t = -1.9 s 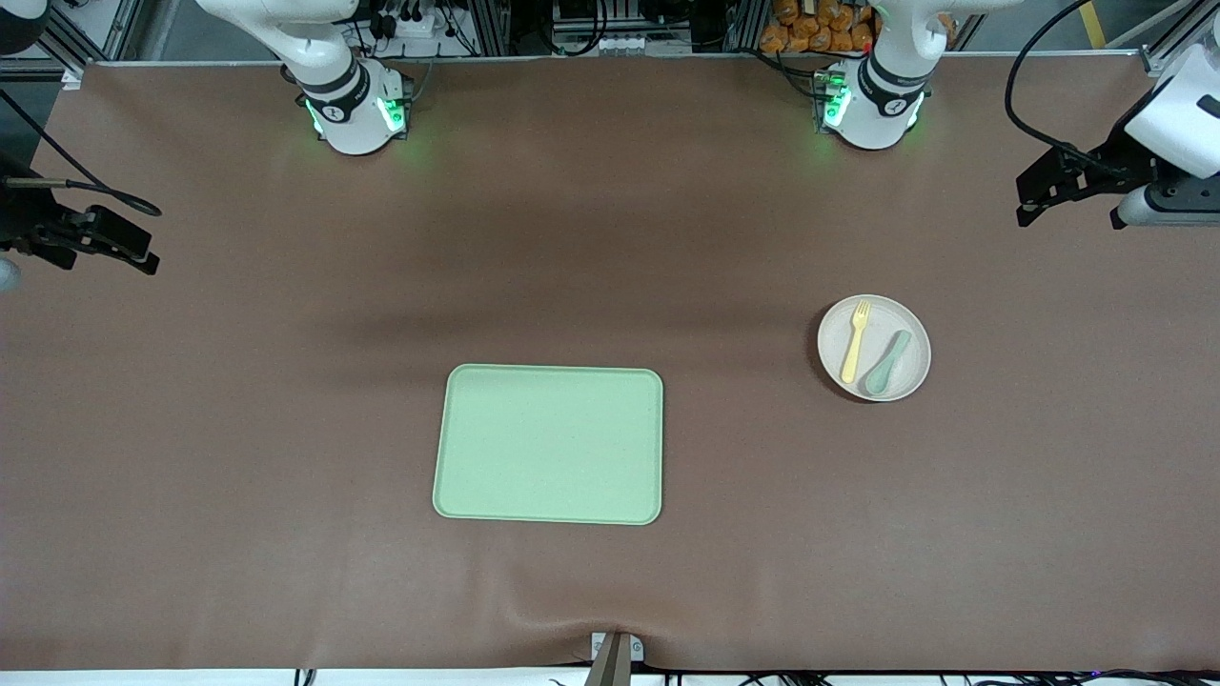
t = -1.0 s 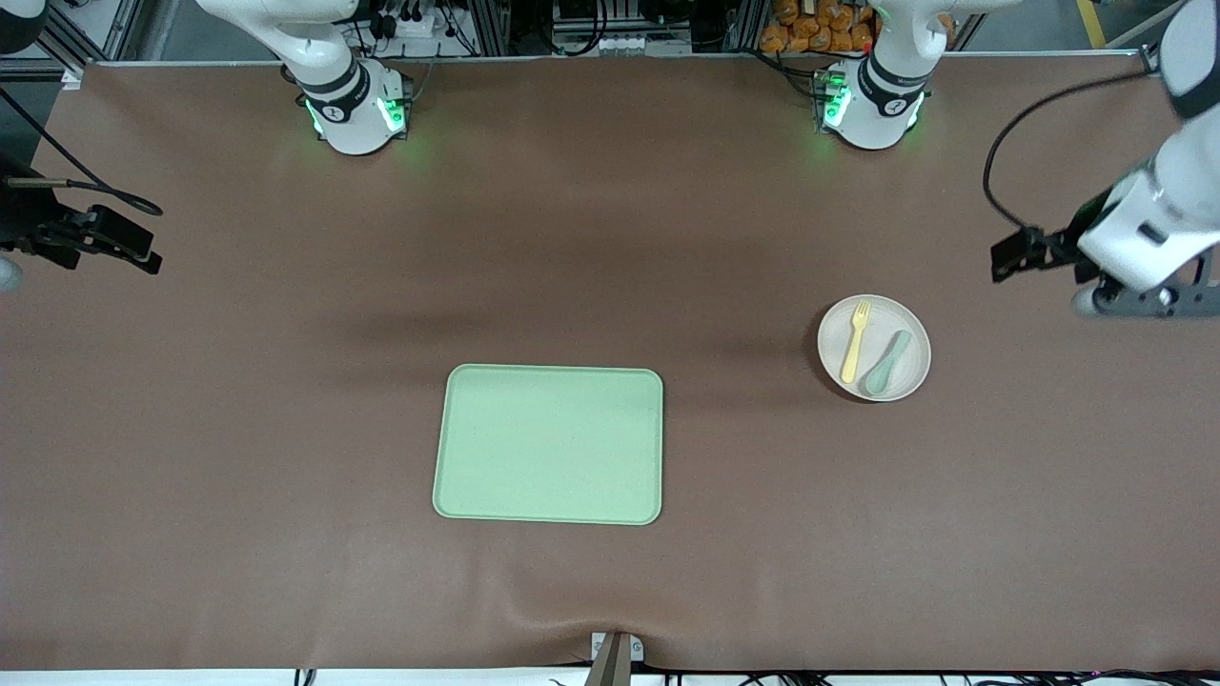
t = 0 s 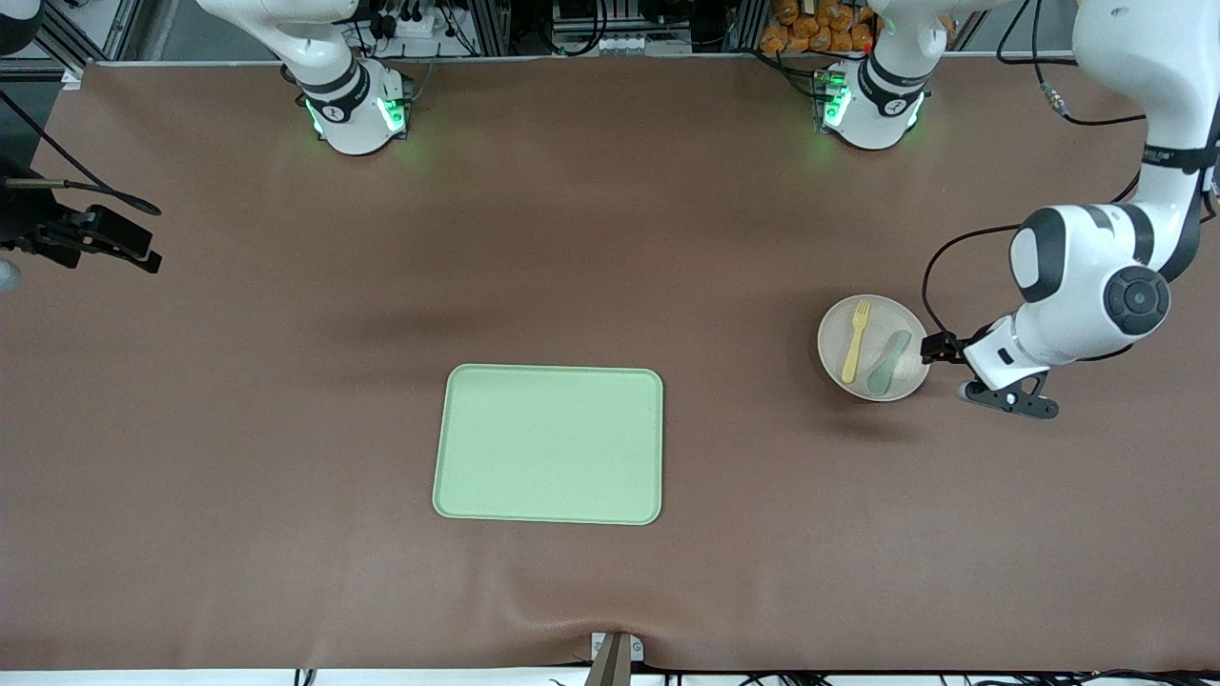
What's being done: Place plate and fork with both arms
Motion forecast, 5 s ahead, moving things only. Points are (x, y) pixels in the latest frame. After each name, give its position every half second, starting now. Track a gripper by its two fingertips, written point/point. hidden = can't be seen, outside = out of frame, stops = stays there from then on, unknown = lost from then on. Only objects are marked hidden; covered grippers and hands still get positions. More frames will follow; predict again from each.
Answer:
round beige plate: (873, 347) (873, 347) (873, 347) (873, 348) (872, 354) (867, 362) (834, 386) (697, 407) (625, 422) (585, 419) (576, 423)
yellow fork: (854, 341) (854, 341) (854, 341) (854, 343) (853, 349) (849, 359) (821, 382) (684, 407) (611, 422) (573, 420) (565, 425)
pale green spoon: (886, 364) (886, 364) (886, 364) (887, 365) (888, 370) (886, 377) (857, 398) (720, 415) (648, 427) (608, 424) (599, 427)
robot's left gripper: (925, 360)/(979, 373) (911, 362)/(943, 374) (906, 364)/(934, 375) (912, 369)/(927, 375) (920, 374)/(922, 375) (919, 380)/(921, 381) (889, 399)/(891, 399) (755, 411)/(757, 412) (674, 420)/(677, 420) (635, 413)/(637, 413) (627, 417)/(630, 417)
robot's right gripper: (80, 261)/(155, 265) (81, 261)/(156, 265) (81, 261)/(156, 265) (81, 261)/(156, 265) (81, 261)/(156, 265) (81, 261)/(156, 265) (81, 261)/(156, 265) (84, 261)/(158, 265) (84, 261)/(158, 265) (92, 265)/(165, 267) (118, 275)/(190, 276)

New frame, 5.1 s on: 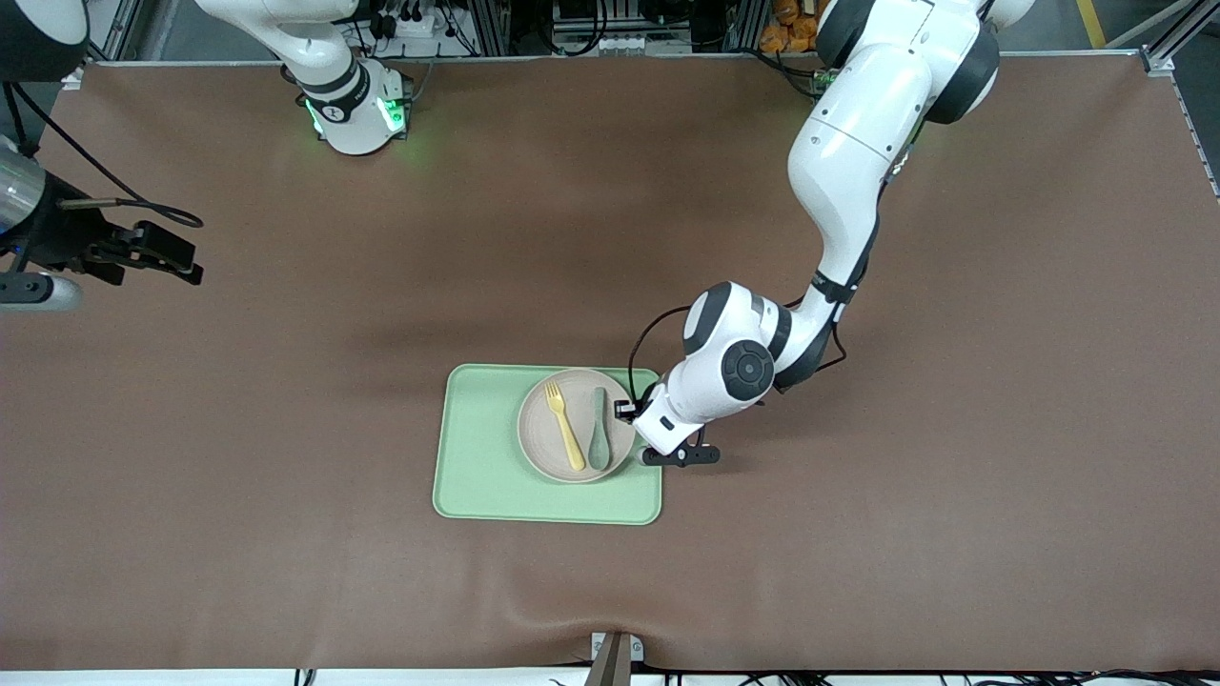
robot's left gripper: (627, 419)/(629, 419) (624, 423)/(629, 422) (605, 414)/(648, 415) (757, 364)/(823, 362) (884, 289)/(956, 280) (948, 265)/(1023, 262) (997, 249)/(1078, 248) (1043, 251)/(1128, 249) (1036, 256)/(1121, 254) stops
robot's right gripper: (125, 278)/(198, 278) (179, 319)/(251, 313) (289, 367)/(353, 367) (410, 410)/(471, 406) (496, 433)/(552, 425) (522, 437)/(564, 428) (539, 431)/(569, 423) (542, 434)/(569, 427) (549, 432)/(566, 428) stops

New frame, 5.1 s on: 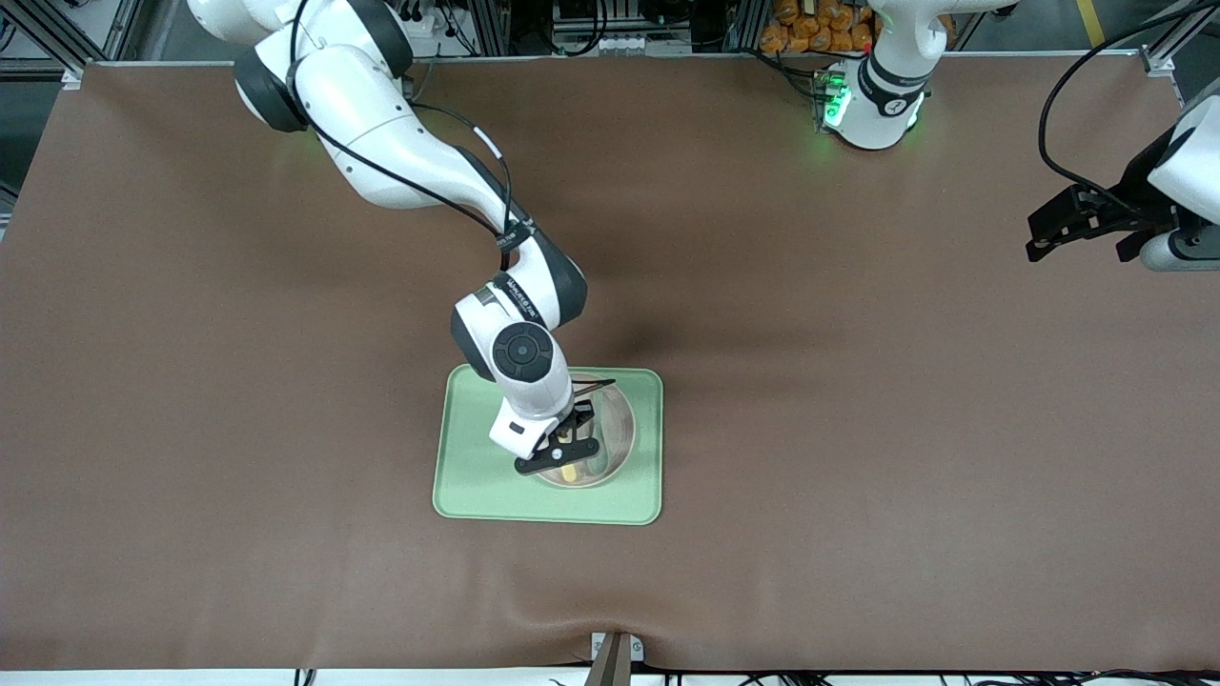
yellow fork: (560, 434) (519, 450) (481, 453) stops
robot's right gripper: (553, 435)/(561, 433) (513, 447)/(521, 446) (475, 456)/(483, 456) (478, 450)/(486, 450) (467, 448)/(495, 450) (423, 457)/(473, 463) (278, 428)/(339, 438) (169, 352)/(240, 362) (130, 271)/(202, 282) (110, 257)/(184, 266) (70, 254)/(148, 261)

